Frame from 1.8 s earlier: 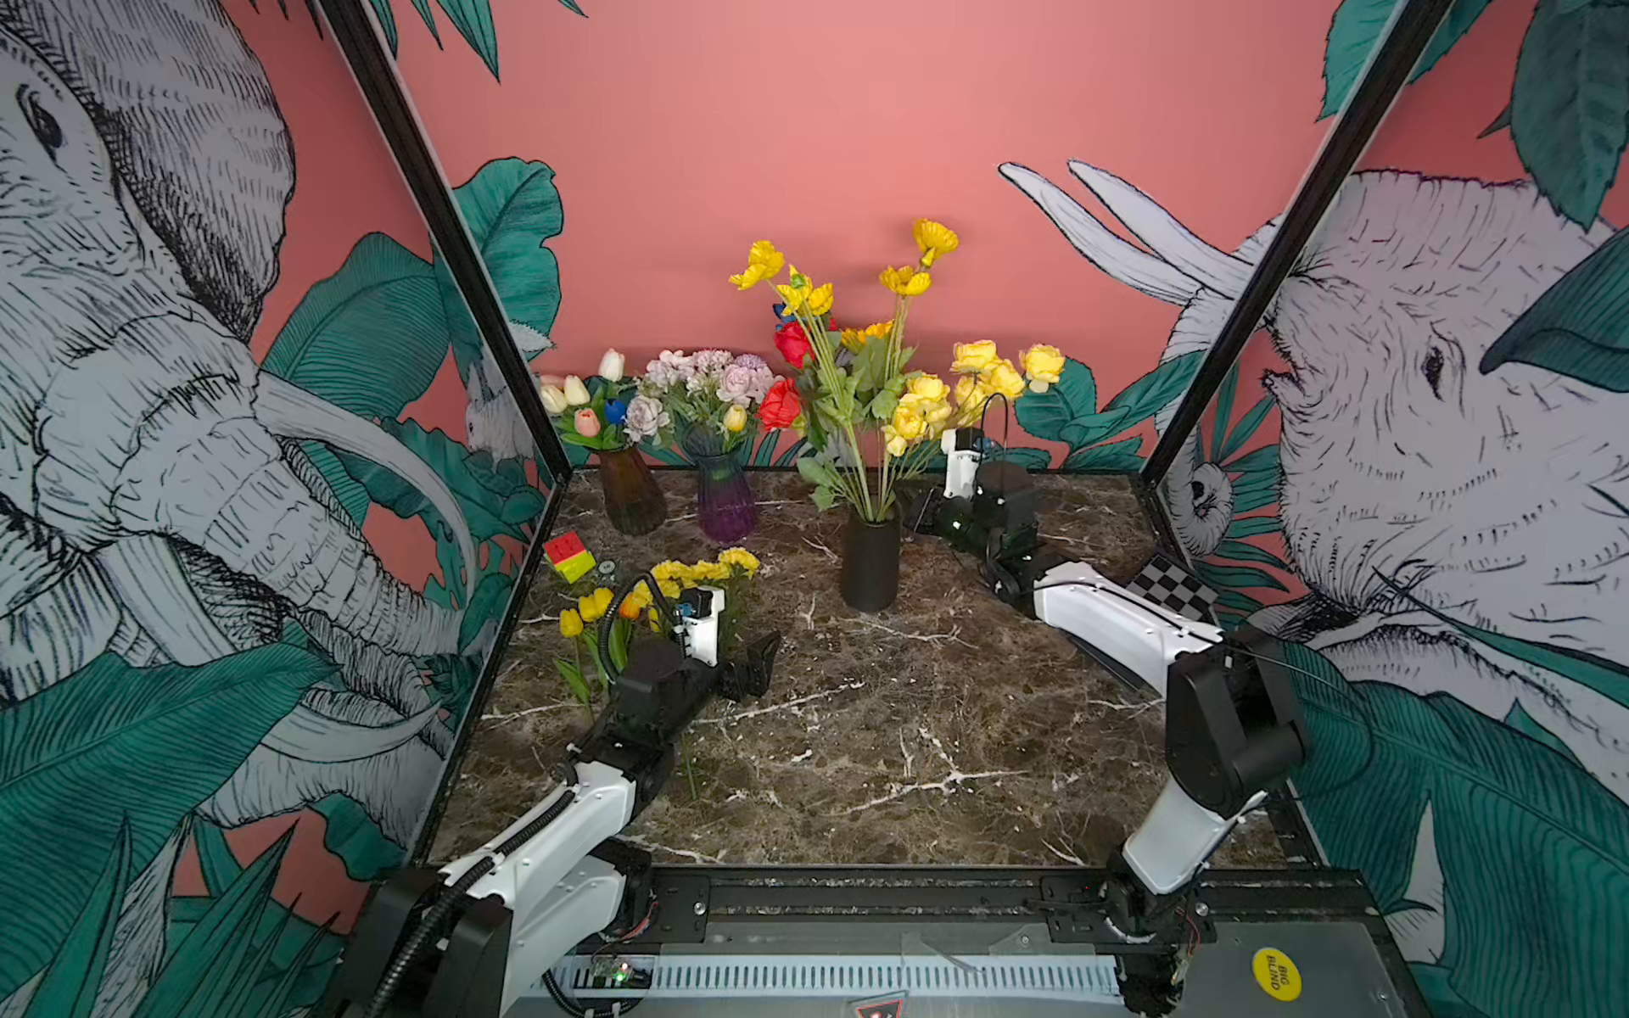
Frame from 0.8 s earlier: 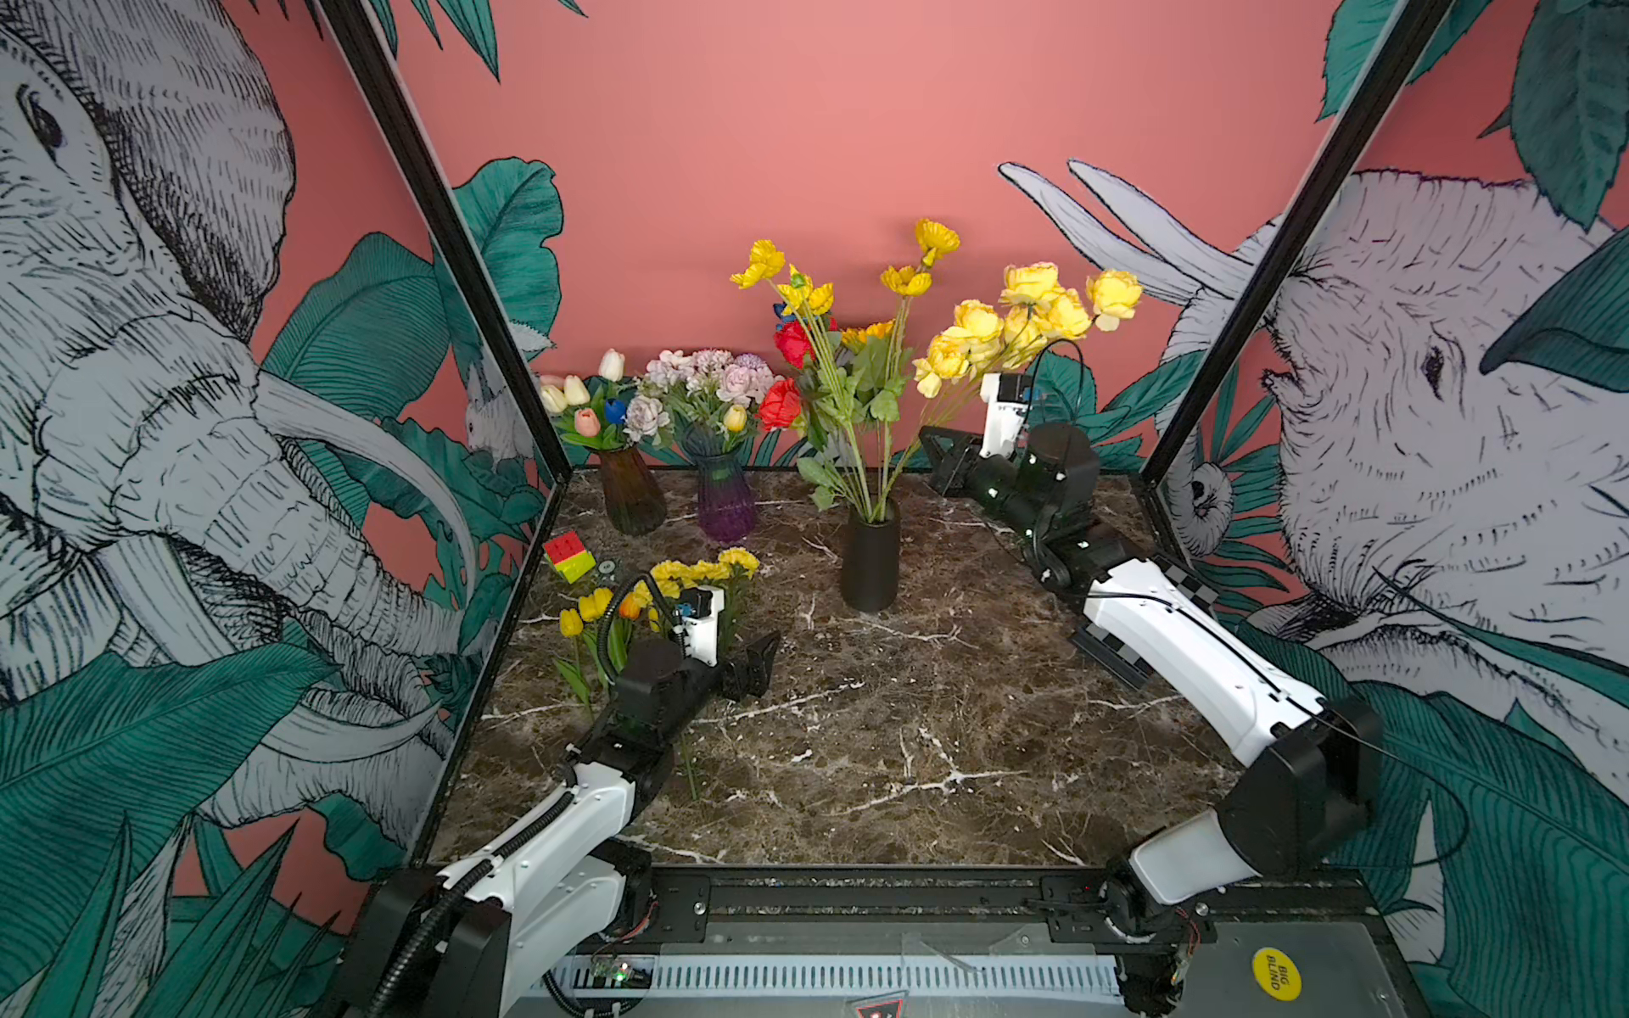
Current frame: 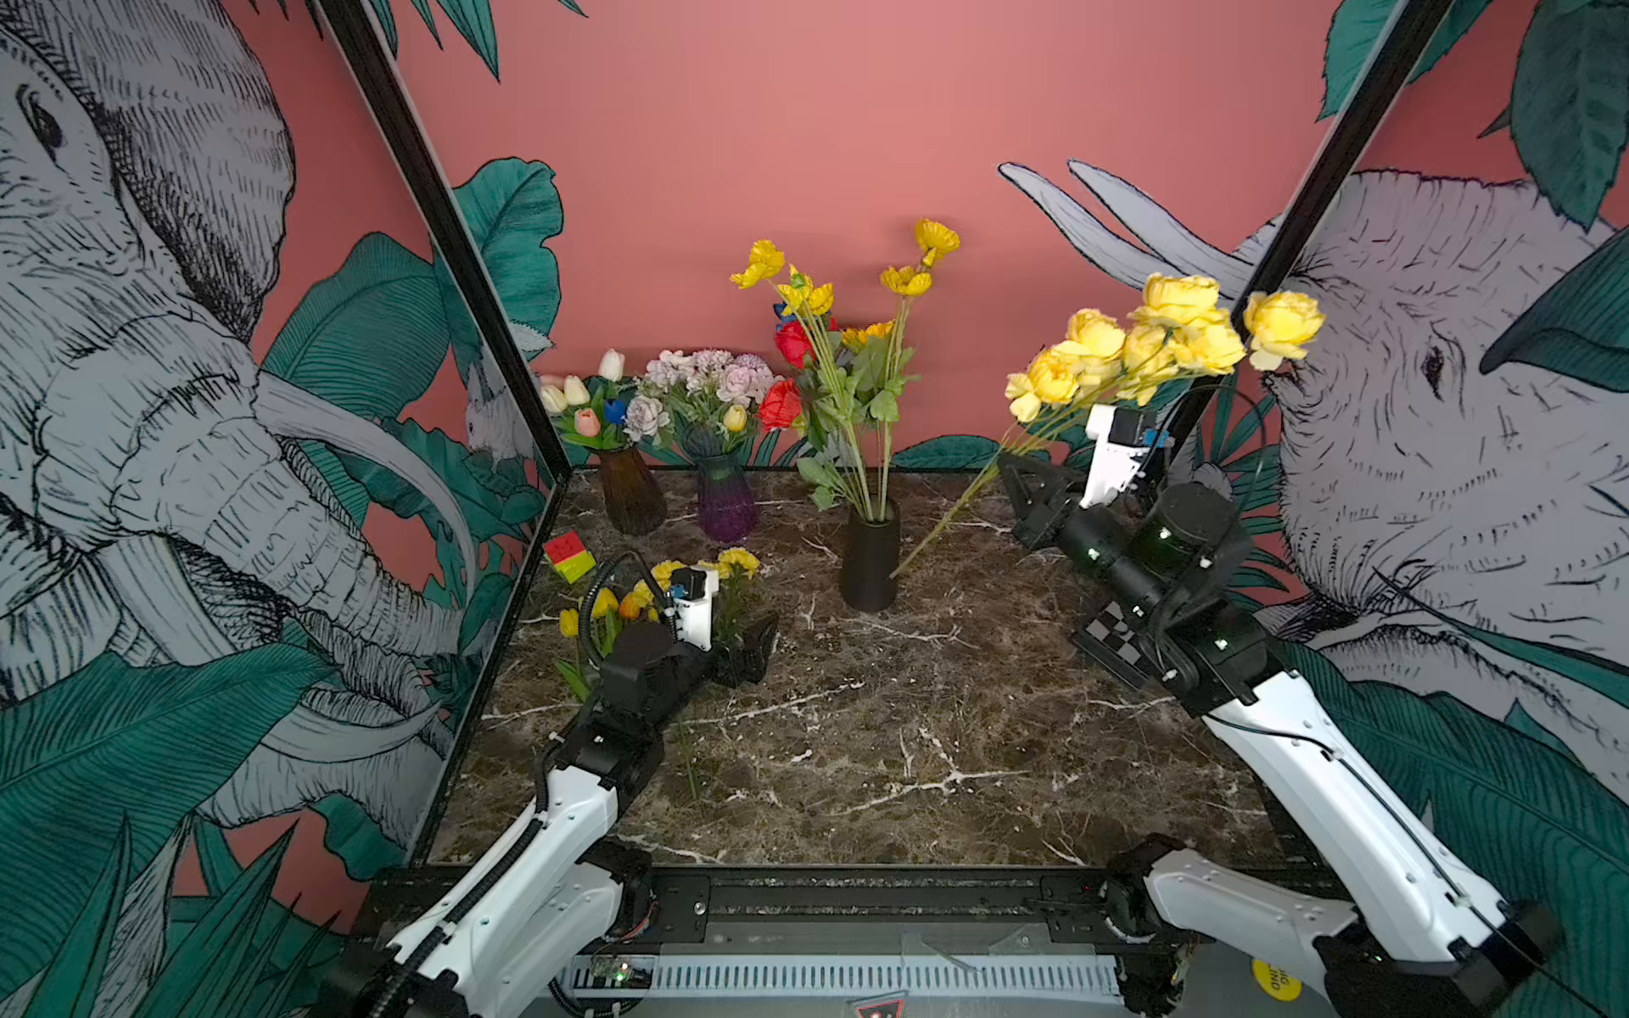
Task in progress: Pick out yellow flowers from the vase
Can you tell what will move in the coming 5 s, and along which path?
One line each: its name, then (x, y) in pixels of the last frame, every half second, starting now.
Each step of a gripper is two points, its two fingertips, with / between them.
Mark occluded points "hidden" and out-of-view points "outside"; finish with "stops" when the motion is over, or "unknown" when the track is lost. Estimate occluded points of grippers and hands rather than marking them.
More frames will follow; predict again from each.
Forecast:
pale yellow rose spray: (1128, 372) (1010, 509) (972, 542) (968, 579) (969, 628) (969, 676) (967, 697) stops
robot's left gripper: (723, 602)/(777, 617) (819, 627)/(865, 657) (875, 669)/(903, 693) (901, 673)/(902, 674) (892, 666)/(894, 667) (892, 723)/(893, 725) (907, 751)/(908, 752) (878, 737)/(881, 741) (858, 700)/(882, 730) (763, 643)/(820, 680) (747, 652)/(804, 686)
robot's right gripper: (997, 458)/(997, 458) (940, 587)/(940, 587) (910, 623)/(910, 623) (909, 628)/(909, 628) (941, 629)/(961, 625) (1054, 619)/(1089, 618) (1061, 620)/(1103, 628) (1040, 616)/(1081, 622) (1013, 605)/(1054, 605) (954, 525)/(994, 518) (895, 463)/(923, 460)

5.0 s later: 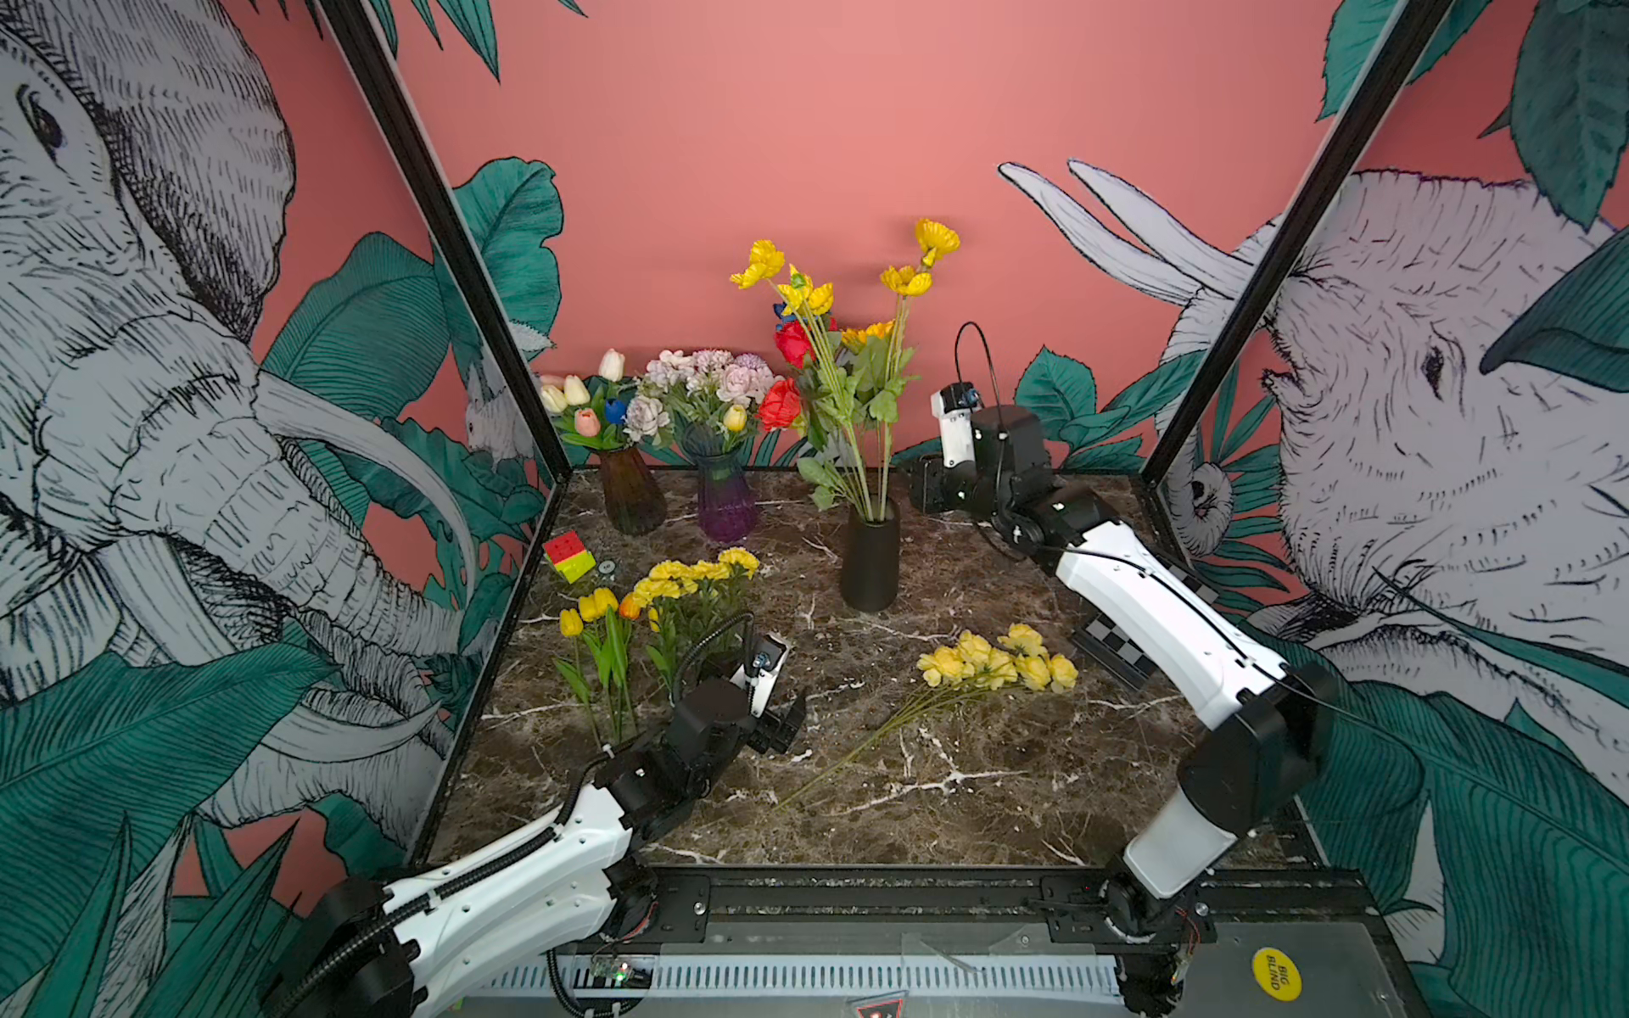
yellow poppy stem: (899, 351) (899, 351) (899, 351) (899, 351) (900, 351) (910, 348) (929, 336) (942, 318) (990, 270) (1110, 322) (1107, 468)
robot's right gripper: (898, 465)/(926, 462) (880, 451)/(897, 450) (882, 443)/(898, 442) (879, 440)/(890, 440) (881, 446)/(887, 446) (881, 447)/(883, 447) (896, 437)/(897, 437) (899, 424)/(900, 424) (926, 382)/(927, 382) (1003, 389)/(1005, 389) (1011, 542)/(1013, 542)

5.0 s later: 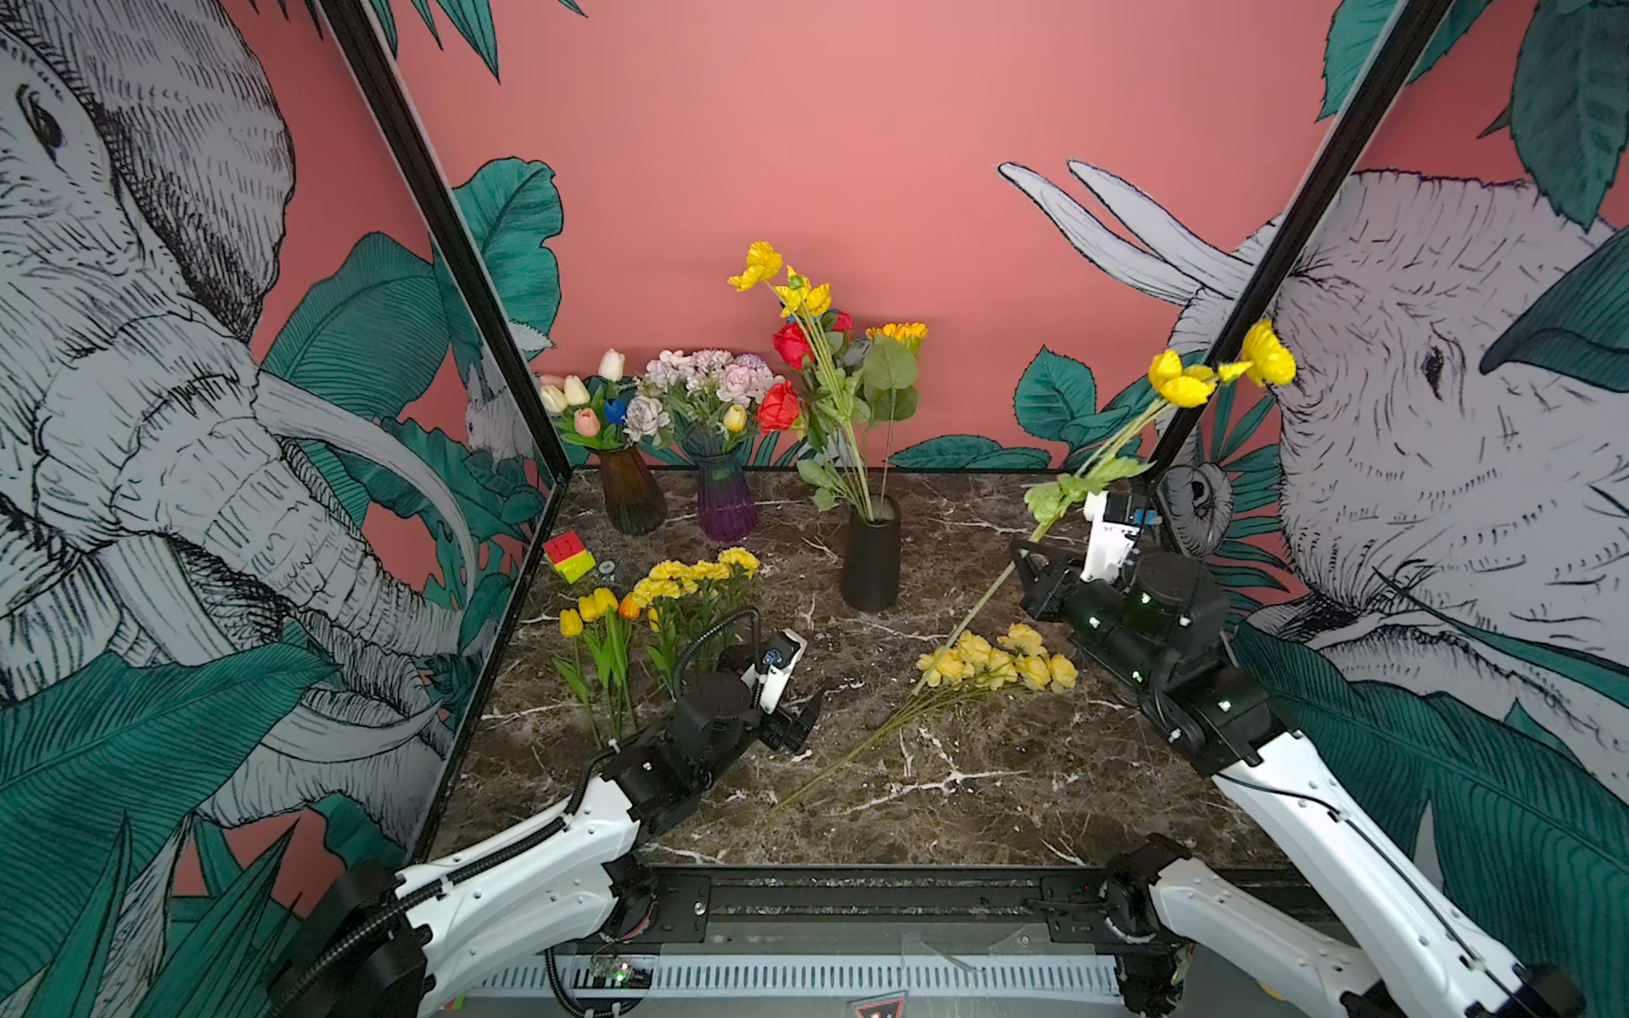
yellow poppy stem: (1107, 468) (1054, 527) (1000, 547) (990, 558) (971, 574) (959, 618) (966, 690) (970, 724) (972, 720) (972, 729) (980, 763)
robot's left gripper: (769, 646)/(823, 684) (868, 613)/(910, 659) (906, 632)/(932, 666) (918, 652)/(919, 654) (904, 650)/(905, 652) (873, 679)/(875, 681) (891, 741)/(892, 743) (885, 760)/(886, 762) (893, 736)/(894, 741) (889, 720)/(899, 747) (888, 726)/(902, 759)
robot's right gripper: (1012, 542)/(1013, 542) (967, 588)/(968, 588) (926, 609)/(926, 609) (915, 624)/(915, 624) (923, 621)/(936, 622) (1055, 603)/(1085, 597) (1117, 601)/(1158, 598) (1103, 600)/(1147, 597) (1098, 600)/(1143, 596) (1084, 598)/(1131, 594) (1066, 594)/(1113, 590)

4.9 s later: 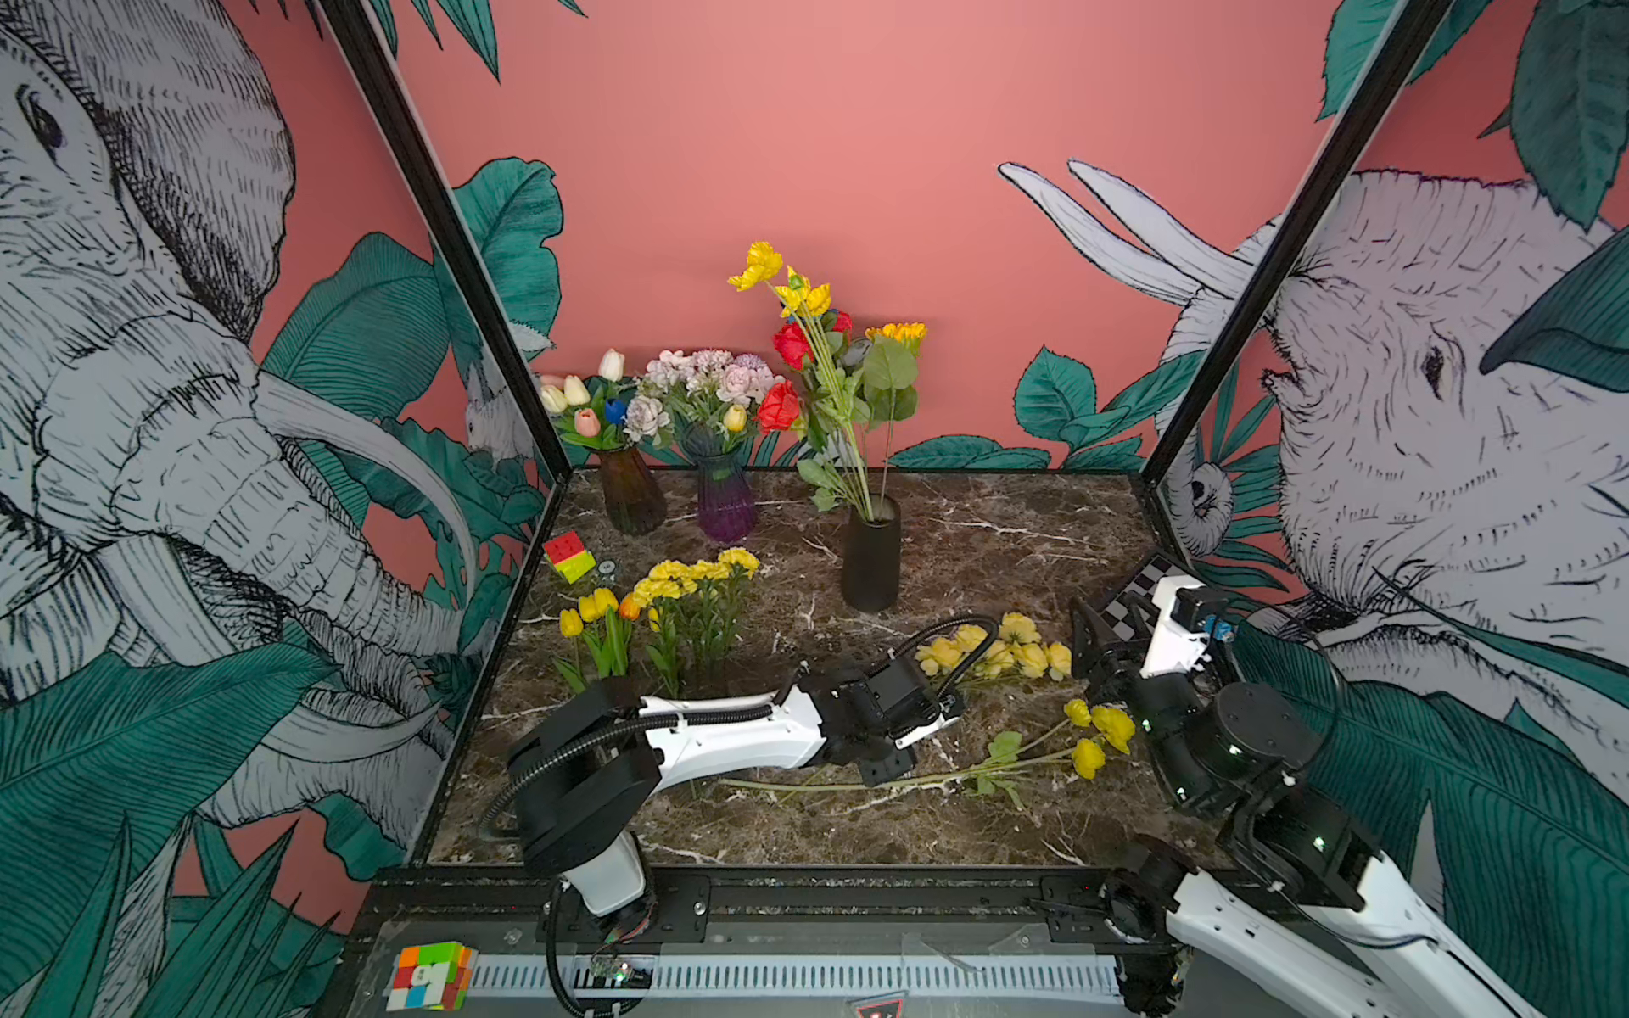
yellow poppy stem: (814, 356) (814, 356) (814, 356) (814, 356) (814, 356) (817, 354) (840, 341) (881, 301) (956, 254) (1069, 219) (1194, 316)
robot's left gripper: (892, 728)/(904, 758) (804, 647)/(842, 680) (726, 661)/(782, 688) stops
robot's right gripper: (1069, 595)/(1116, 591) (985, 560)/(1033, 545) (894, 493)/(925, 477) (850, 453)/(866, 445) (847, 441)/(853, 437) (847, 441)/(848, 440) (861, 437)/(861, 436) (877, 411)/(877, 411) (915, 377)/(915, 377) (982, 360)/(982, 360) (1057, 443)/(1058, 443)

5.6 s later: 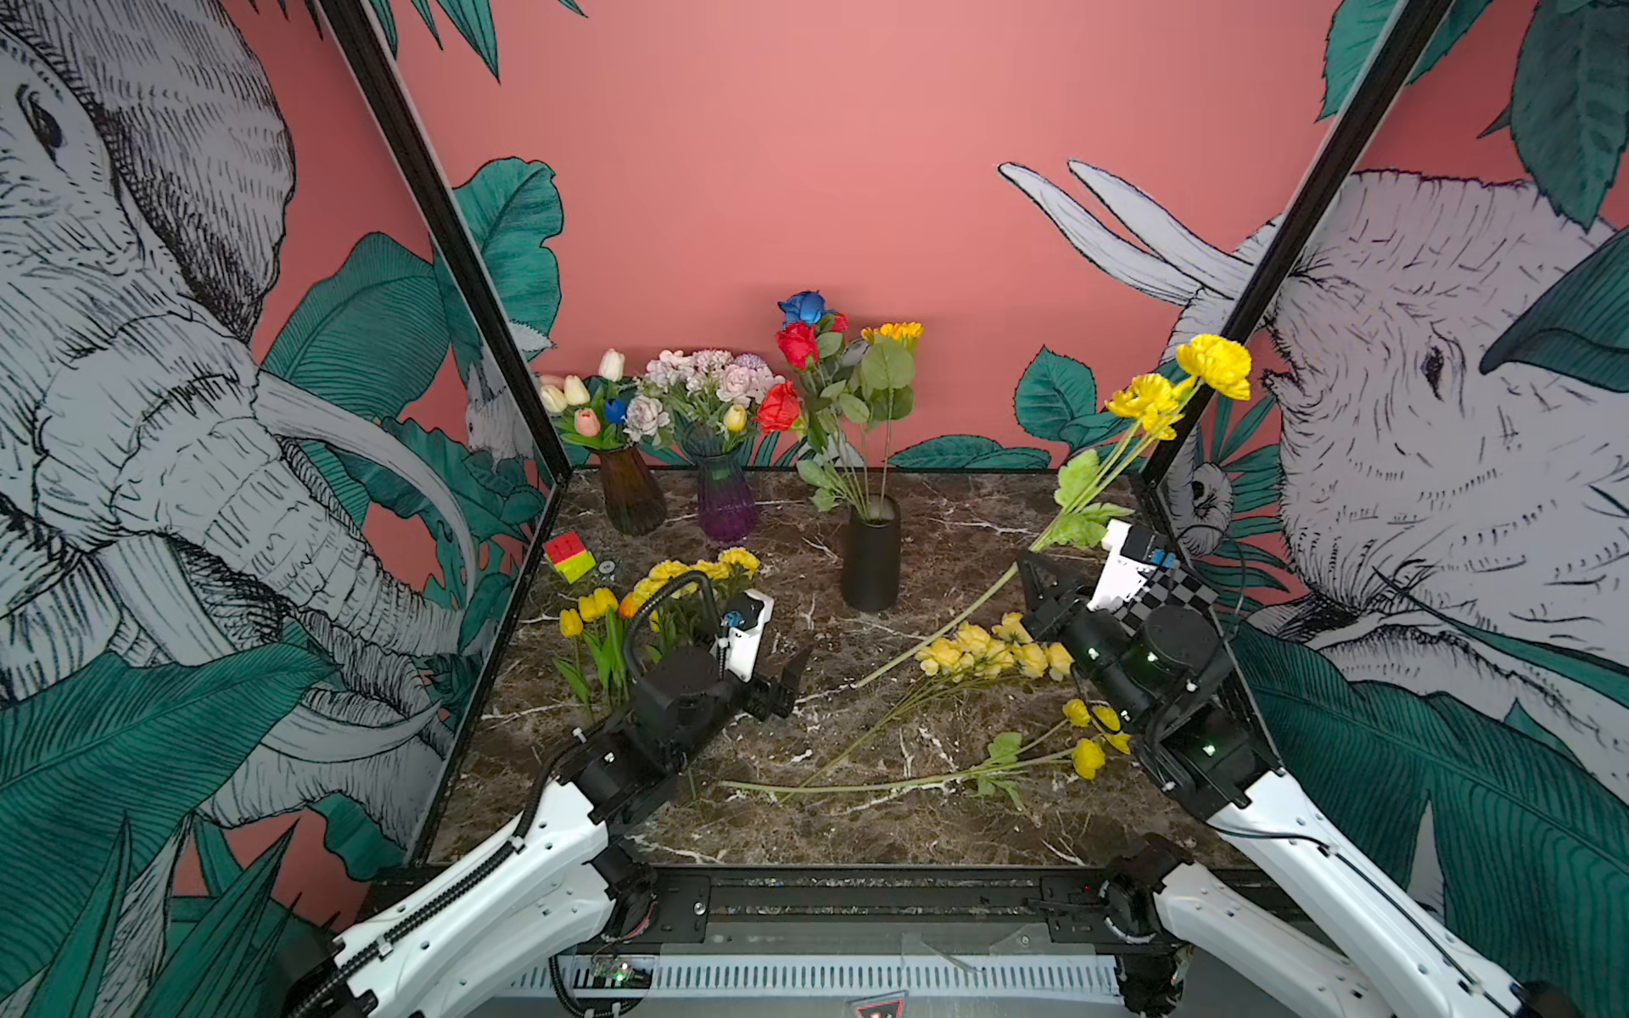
yellow poppy stem: (1095, 476) (1028, 537) (985, 560) (982, 561) (968, 571) (948, 601) (960, 655) (962, 691) (963, 713) stops
robot's left gripper: (754, 617)/(811, 647) (877, 615)/(916, 661) (895, 639)/(923, 673) (917, 662)/(919, 664) (908, 658)/(910, 659) (864, 668)/(865, 670) (874, 717)/(875, 719) (896, 731)/(897, 733) (901, 742)/(903, 747) (896, 721)/(905, 736) (783, 643)/(813, 659)
robot's right gripper: (1019, 551)/(1019, 551) (969, 600)/(969, 600) (935, 624)/(935, 624) (926, 629)/(926, 629) (928, 630)/(940, 632) (1083, 605)/(1116, 604) (1173, 599)/(1220, 603) (1146, 602)/(1197, 606) (1134, 604)/(1185, 607) (1112, 600)/(1164, 603) (1008, 563)/(1058, 553)

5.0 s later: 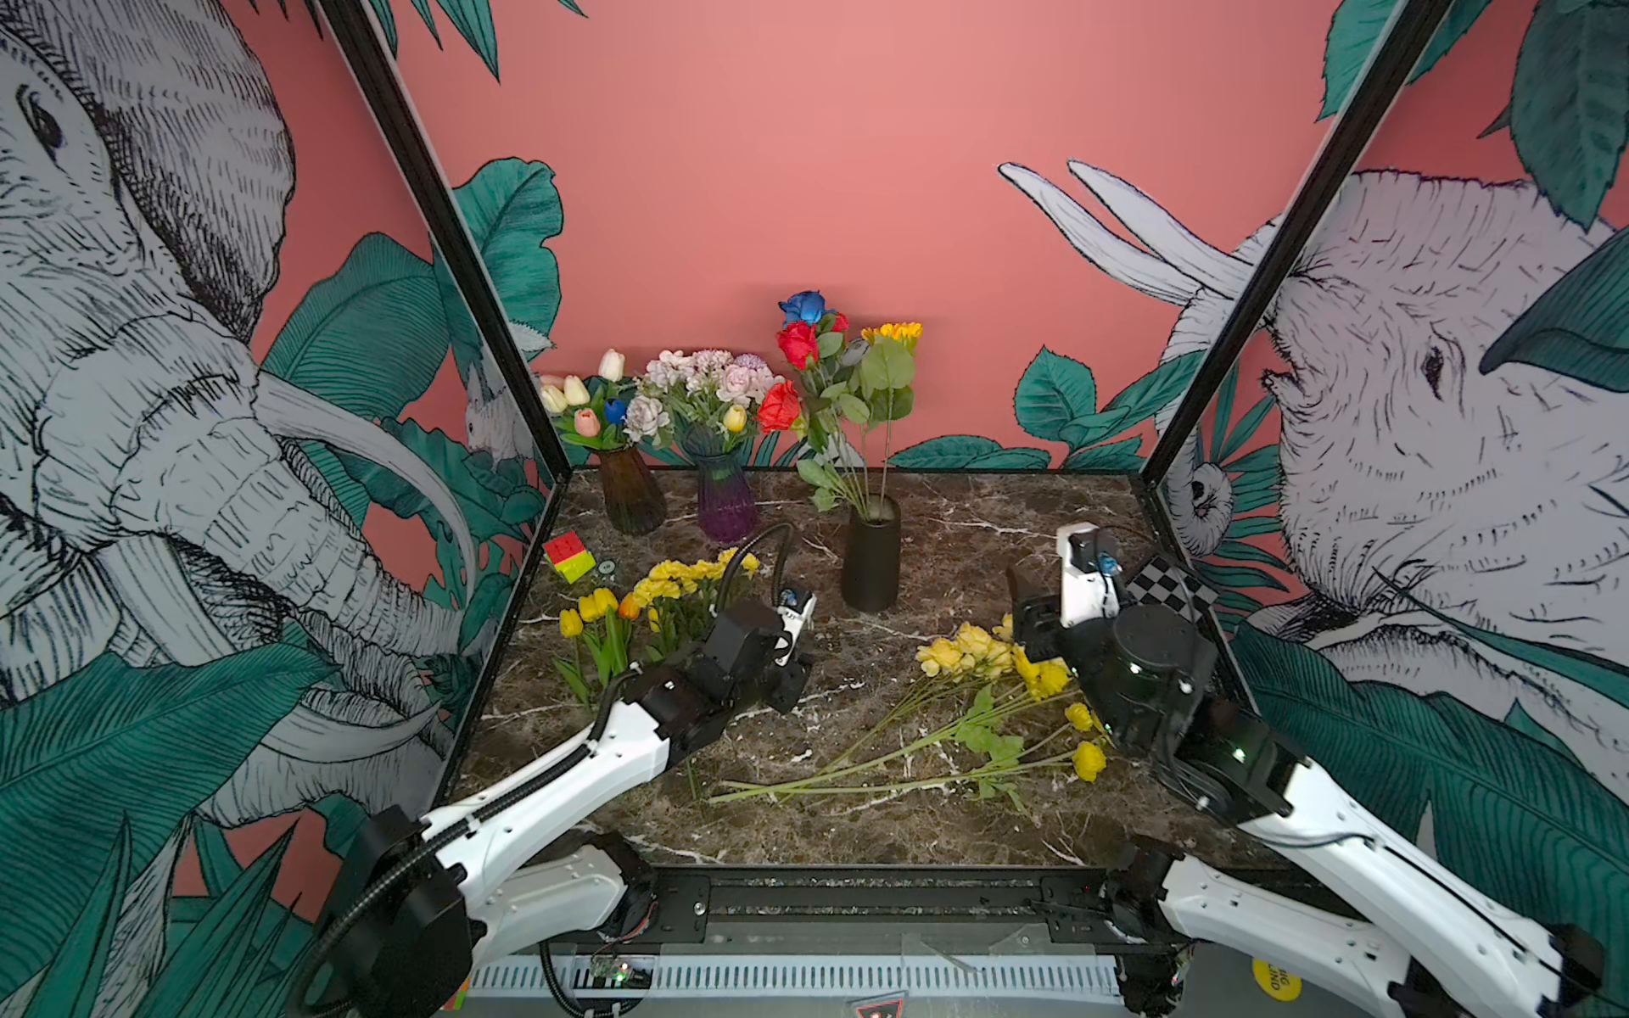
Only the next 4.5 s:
yellow sunflower: (888, 384) (888, 384) (888, 384) (888, 384) (890, 384) (899, 383) (927, 360) (985, 330) (1046, 352) (1052, 456)
robot's left gripper: (783, 643)/(813, 659) (752, 659)/(798, 680) (751, 651)/(801, 677) stops
robot's right gripper: (1008, 563)/(1058, 553) (941, 485)/(974, 480) (893, 435)/(916, 437) (879, 441)/(893, 443) (881, 443)/(885, 444) (887, 445)/(887, 445) (907, 423)/(907, 423) (932, 403)/(933, 403) (1006, 407)/(1006, 407) (1005, 517)/(1005, 517)

